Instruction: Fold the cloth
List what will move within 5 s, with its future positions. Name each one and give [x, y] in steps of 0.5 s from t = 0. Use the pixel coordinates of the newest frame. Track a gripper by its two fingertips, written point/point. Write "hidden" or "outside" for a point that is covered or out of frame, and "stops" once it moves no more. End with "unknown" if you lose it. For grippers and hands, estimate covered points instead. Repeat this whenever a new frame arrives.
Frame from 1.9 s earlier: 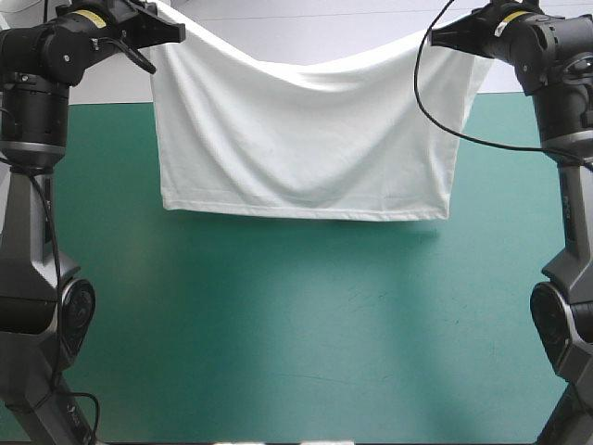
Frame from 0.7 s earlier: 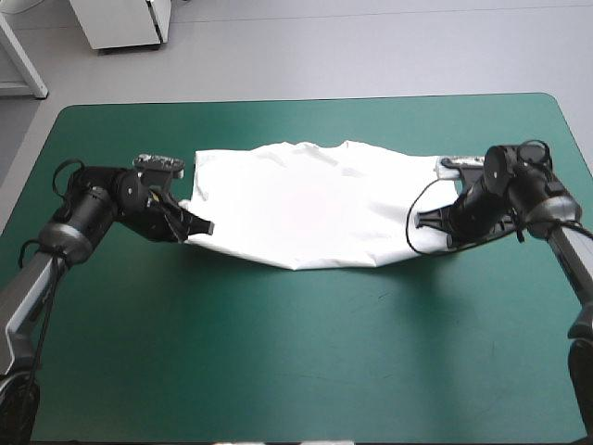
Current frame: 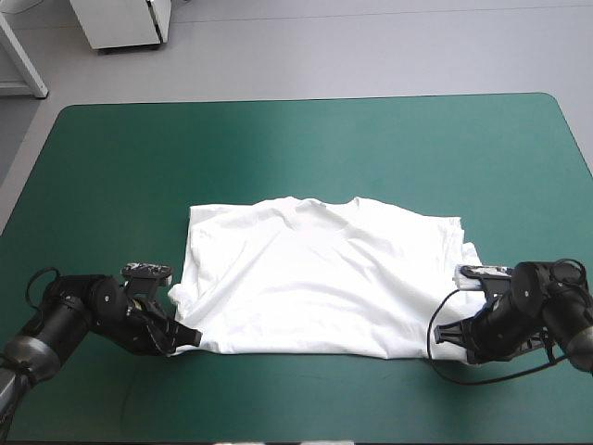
left gripper: [170, 348]/[173, 350] [163, 348]/[173, 350] [169, 293]/[179, 315] [168, 277]/[178, 305] [168, 276]/[178, 304] [168, 275]/[178, 302] [168, 271]/[179, 299] [169, 270]/[179, 297] [170, 269]/[180, 297] [170, 269]/[181, 297] [161, 306]/[170, 334]
right gripper: [469, 359]/[473, 357] [466, 362]/[476, 358] [481, 320]/[489, 298] [489, 293]/[496, 266] [481, 290]/[496, 273] [476, 288]/[494, 285] [476, 272]/[484, 269] [459, 266]/[464, 264] [430, 267]/[436, 264] [402, 268]/[408, 264] [431, 273]/[431, 248]

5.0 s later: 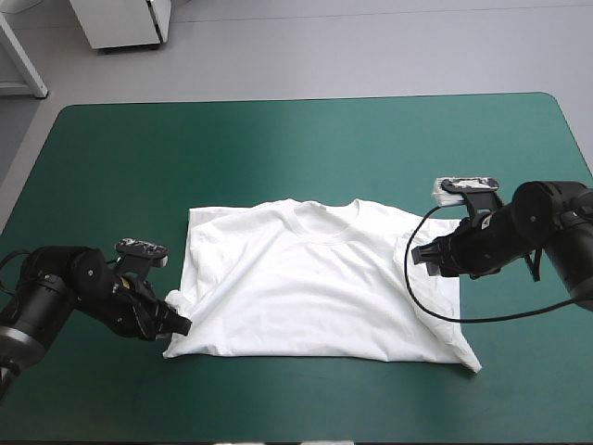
white T-shirt: [322, 284] [322, 284] [322, 284] [322, 284] [322, 284] [322, 284] [322, 284] [322, 284] [323, 283] [323, 261] [322, 244]
left gripper: [161, 307]/[170, 335] [184, 325]/[180, 358] [181, 329]/[177, 359] [176, 338]/[174, 354] [173, 345]/[173, 351] [173, 346]/[174, 351] [173, 346]/[174, 351] [173, 346]/[174, 351] [178, 345]/[179, 350] [200, 287]/[201, 292] [198, 249]/[201, 253]
right gripper: [432, 273]/[432, 248] [443, 279]/[450, 246] [445, 280]/[453, 246] [453, 279]/[462, 246] [463, 290]/[472, 257] [462, 346]/[468, 312] [460, 366]/[465, 336] [461, 366]/[468, 346] [461, 364]/[464, 359] [451, 276]/[453, 271] [448, 240]/[451, 236]

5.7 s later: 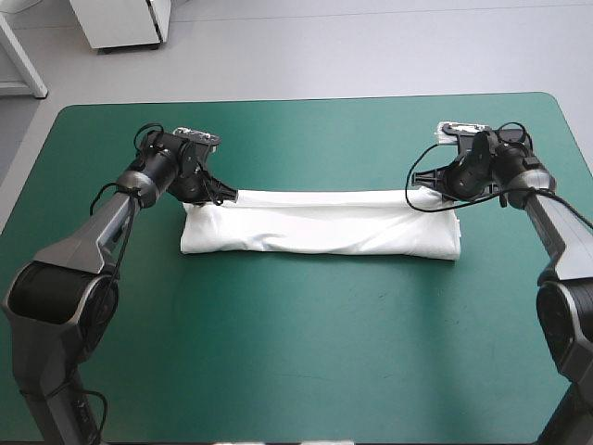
left gripper: [195, 201]/[198, 203] [205, 209]/[210, 211] [207, 208]/[230, 213] [242, 214]/[258, 218] [276, 220]/[287, 223] [309, 225]/[313, 228] stops
right gripper: [445, 197]/[448, 196] [435, 202]/[440, 200] [425, 192]/[446, 192] [427, 187]/[447, 187] [428, 182]/[449, 183] [429, 179]/[450, 180] [434, 205]/[446, 189] [438, 230]/[443, 198] [432, 230]/[438, 202] [418, 227]/[420, 217] [401, 200]/[402, 191]

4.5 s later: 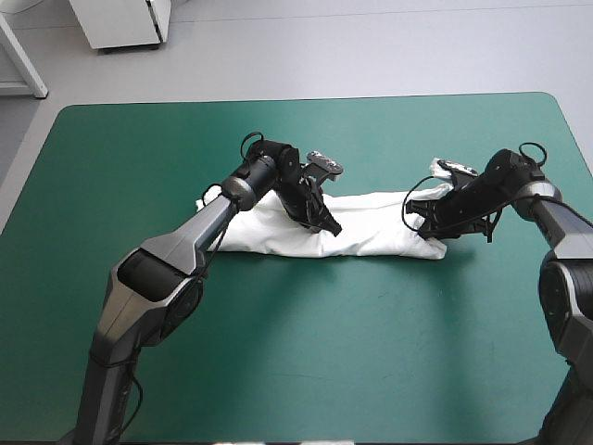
white T-shirt: [320, 223] [313, 216] [305, 209] [301, 203] [300, 201] [297, 199] [276, 207] [264, 212] [257, 216] stops
left gripper: [311, 227]/[316, 230] [311, 227]/[316, 230] [311, 227]/[316, 230] [308, 225]/[313, 228] [278, 232]/[282, 239] [223, 255]/[226, 273] [156, 319]/[159, 360] [150, 346]/[150, 388] stops
right gripper: [420, 229]/[422, 219] [403, 202]/[404, 193] [386, 174]/[386, 167] [374, 156]/[374, 150] [370, 154]/[370, 148] [361, 155]/[361, 148] [282, 184]/[282, 178] [238, 202]/[237, 197] [221, 210]/[219, 203] [227, 208]/[219, 192] [252, 215]/[244, 195]

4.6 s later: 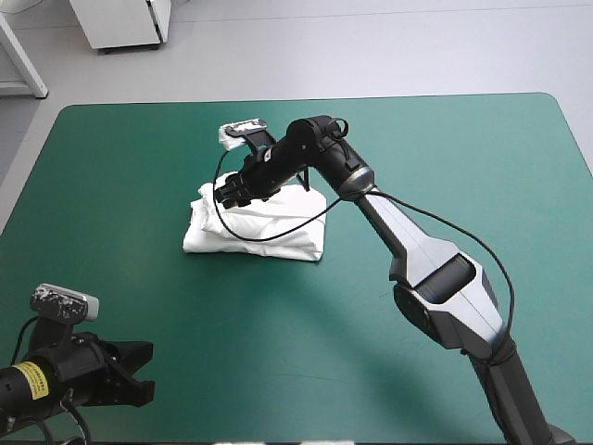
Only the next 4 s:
white T-shirt: [256, 220] [256, 220] [256, 220] [256, 220] [260, 220] [288, 216] [388, 199] [475, 195] [532, 201]
left gripper: [153, 345]/[152, 388] [151, 343]/[150, 386] [149, 342]/[149, 384] [146, 340]/[147, 383] [147, 337]/[148, 380] [149, 332]/[149, 377] stops
right gripper: [229, 208]/[220, 190] [256, 216]/[249, 195] [282, 224]/[277, 201] [308, 232]/[306, 206] [315, 233]/[314, 218] [346, 228]/[346, 221] [445, 209]/[445, 203] [519, 207]/[520, 200] outside

